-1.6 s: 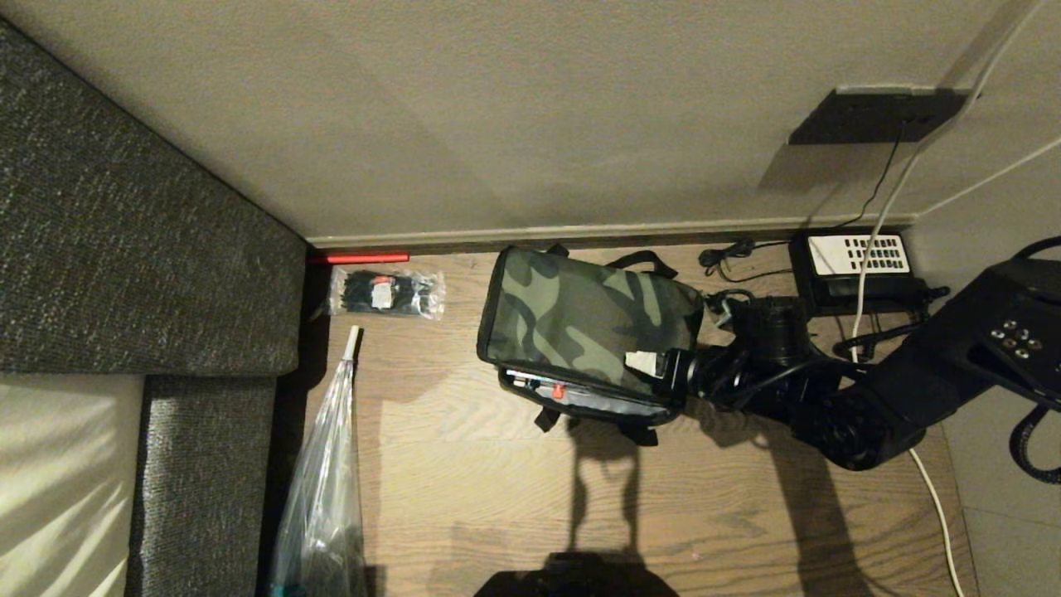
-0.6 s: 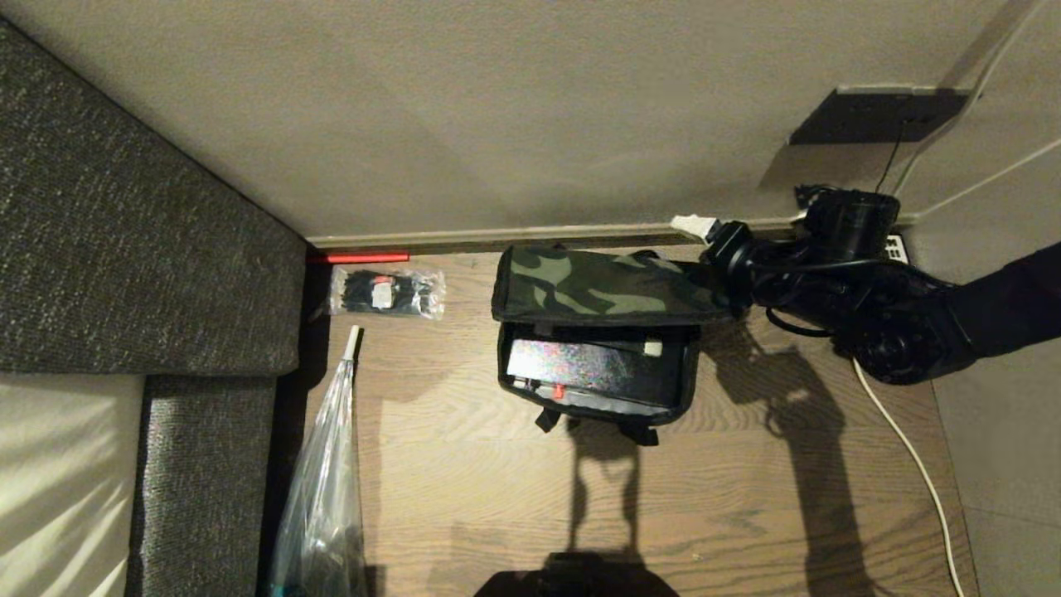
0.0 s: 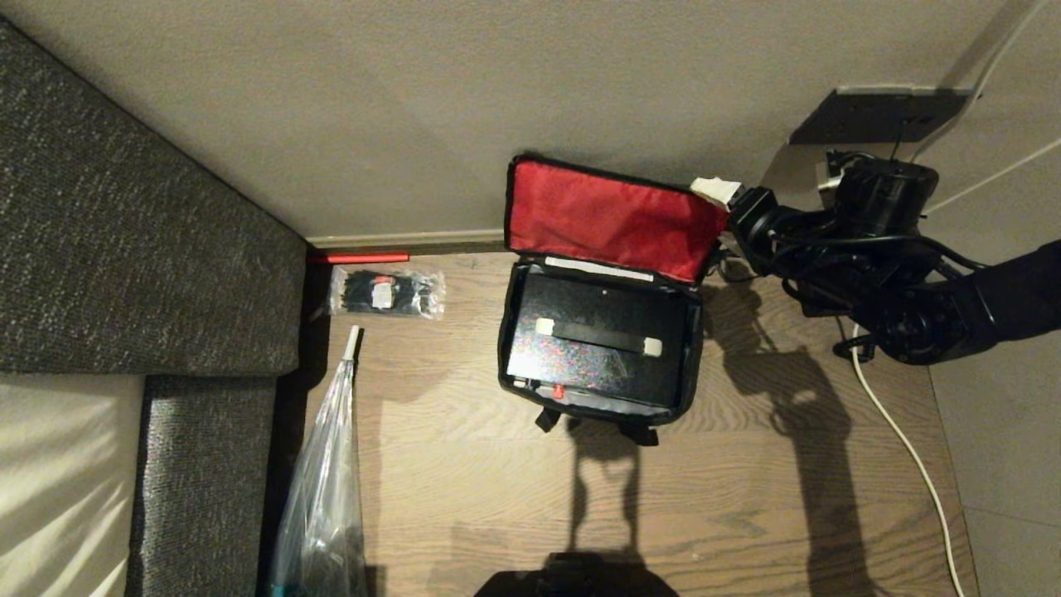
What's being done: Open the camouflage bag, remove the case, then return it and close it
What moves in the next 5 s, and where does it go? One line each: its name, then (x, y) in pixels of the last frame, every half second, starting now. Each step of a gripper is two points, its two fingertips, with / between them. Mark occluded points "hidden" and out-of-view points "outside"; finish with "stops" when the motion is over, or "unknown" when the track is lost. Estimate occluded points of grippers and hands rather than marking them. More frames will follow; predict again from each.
robot's right gripper: (691, 166)/(721, 215) (695, 162)/(724, 210) (693, 219)/(722, 250) (747, 321)/(748, 322) (923, 444)/(925, 444) (1046, 595)/(1048, 595) outside outside stops

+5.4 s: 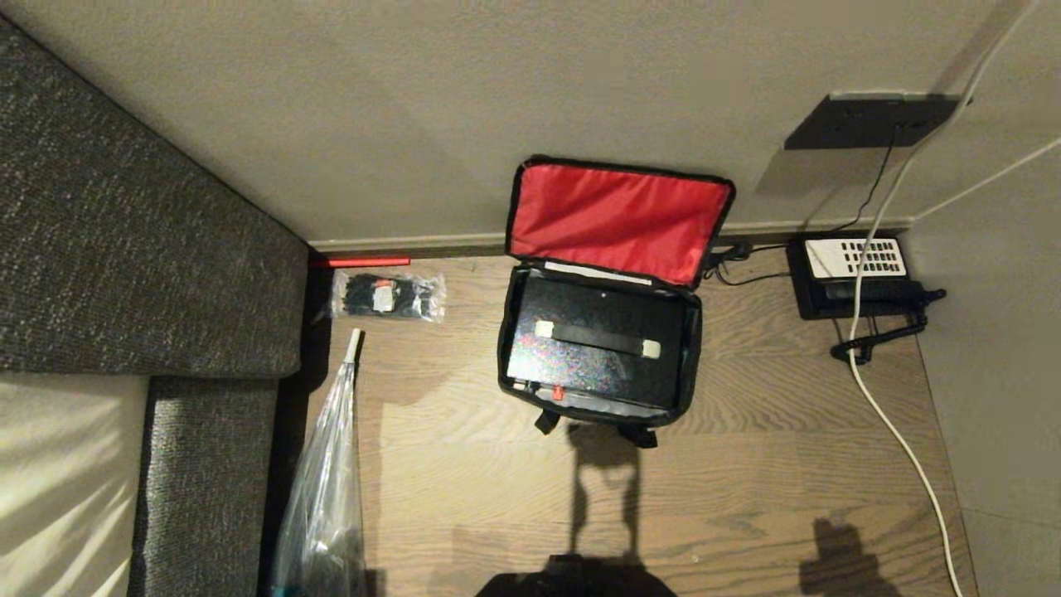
camouflage bag with red lining: (608, 297) (601, 320) (597, 342) stops
black case with handle: (597, 343) (593, 361) (590, 378) stops
robot's right gripper: outside outside outside outside outside outside (805, 282)/(807, 281) (641, 325)/(661, 305) (596, 367)/(625, 325) (602, 372)/(618, 320) (594, 378)/(612, 328)

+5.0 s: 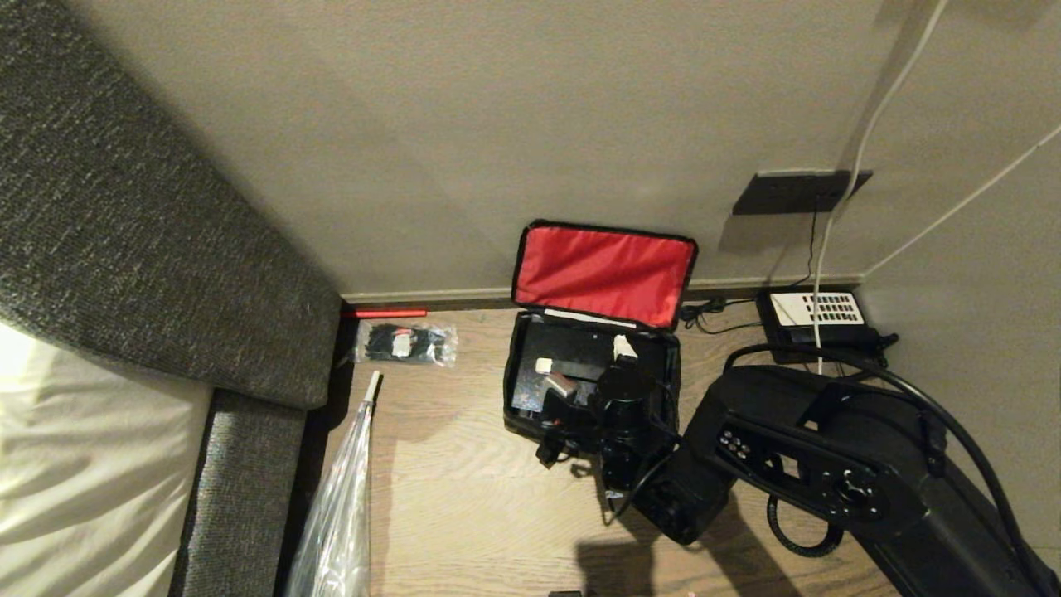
camouflage bag with red lining: (597, 342) (597, 342) (597, 342) (597, 342) (597, 342) (597, 342) (597, 340) (600, 328) (602, 318) stops
robot's right gripper: (594, 378)/(612, 328) (585, 368)/(609, 322) (592, 376)/(617, 330) (601, 384)/(627, 336) (607, 385)/(635, 337) (605, 391)/(633, 343) (599, 387)/(627, 340) (599, 387)/(626, 340) (601, 383)/(628, 334) (600, 365)/(626, 315) (592, 356)/(613, 308)

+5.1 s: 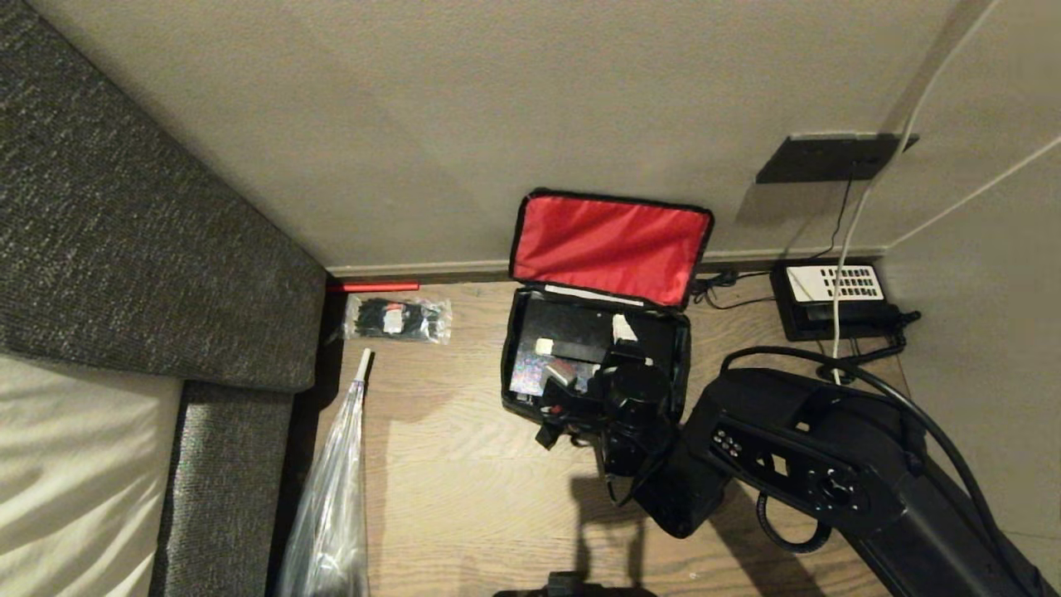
camouflage bag with red lining: (602, 318) (601, 317) (600, 315) (596, 307) (594, 302) stops
black case with handle: (594, 360) (593, 357) (592, 355) (592, 342) (593, 334) stops
robot's right gripper: (593, 355)/(613, 307) (595, 349)/(613, 303) (595, 338)/(613, 292) (593, 317)/(615, 273) (590, 313)/(613, 270) (593, 310)/(615, 267) (591, 316)/(611, 273) (588, 318)/(601, 286) (589, 308)/(591, 303) (588, 303)/(590, 299) (587, 292)/(589, 288)

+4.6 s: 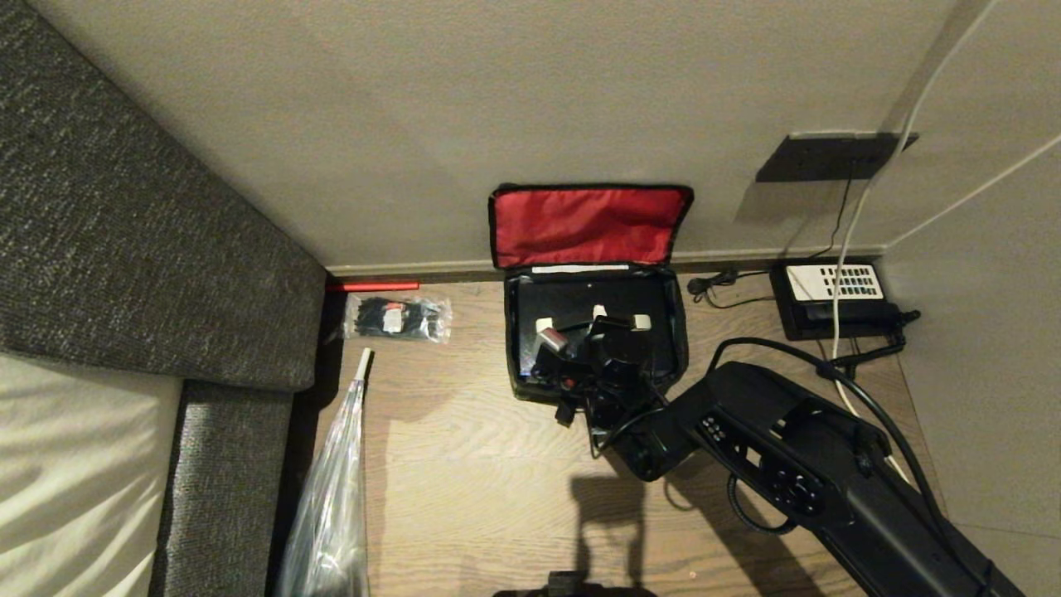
black case with handle: (594, 330) (586, 328) (578, 326) (574, 326) (572, 327) (575, 319) (575, 312) (576, 306) (576, 301) stops
robot's right gripper: (588, 302)/(590, 298) (587, 291)/(589, 287) (573, 285)/(575, 280) (565, 287)/(567, 282) (568, 285)/(571, 280) (571, 272)/(574, 267) (571, 264)/(573, 259) (567, 255)/(570, 250) (567, 252)/(569, 246) (581, 235)/(584, 228) (579, 230)/(582, 223)

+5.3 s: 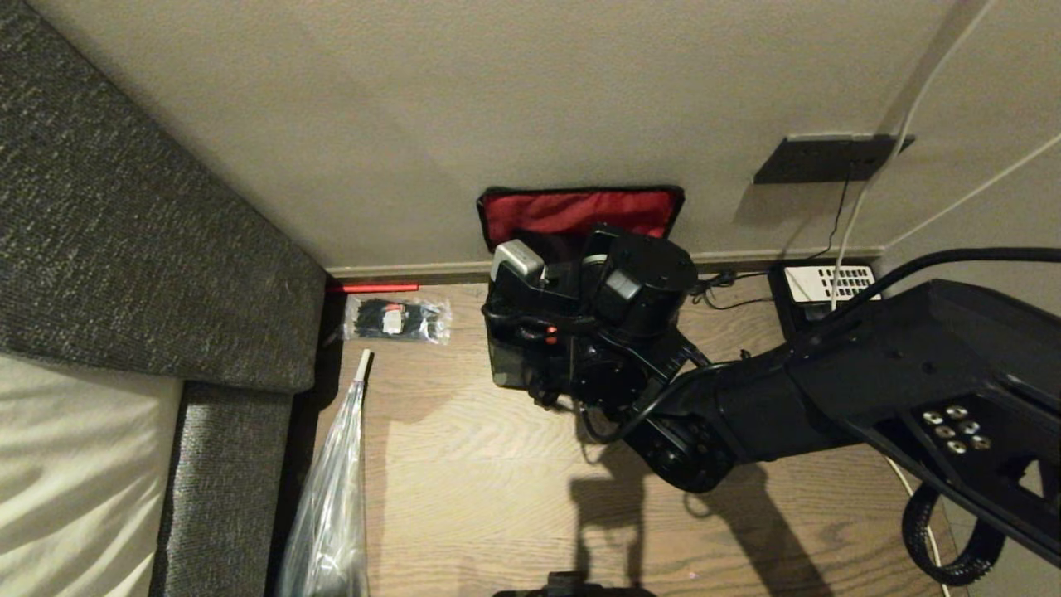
camouflage bag with red lining: (579, 294) (580, 295) (582, 296) (584, 297) (584, 297) (584, 297) (584, 303) (586, 311) stops
black case with handle: (577, 315) (578, 319) (578, 323) (579, 325) (579, 325) (579, 325) (579, 332) (580, 342) stops
robot's right gripper: (591, 225)/(592, 223) (610, 224)/(611, 222) (632, 252)/(633, 251) (611, 283)/(619, 260) (595, 300)/(613, 255) (579, 318)/(602, 266) (575, 323)/(599, 268) (573, 325)/(597, 270) (575, 323)/(597, 269) (566, 335)/(584, 283) (570, 345)/(585, 294)

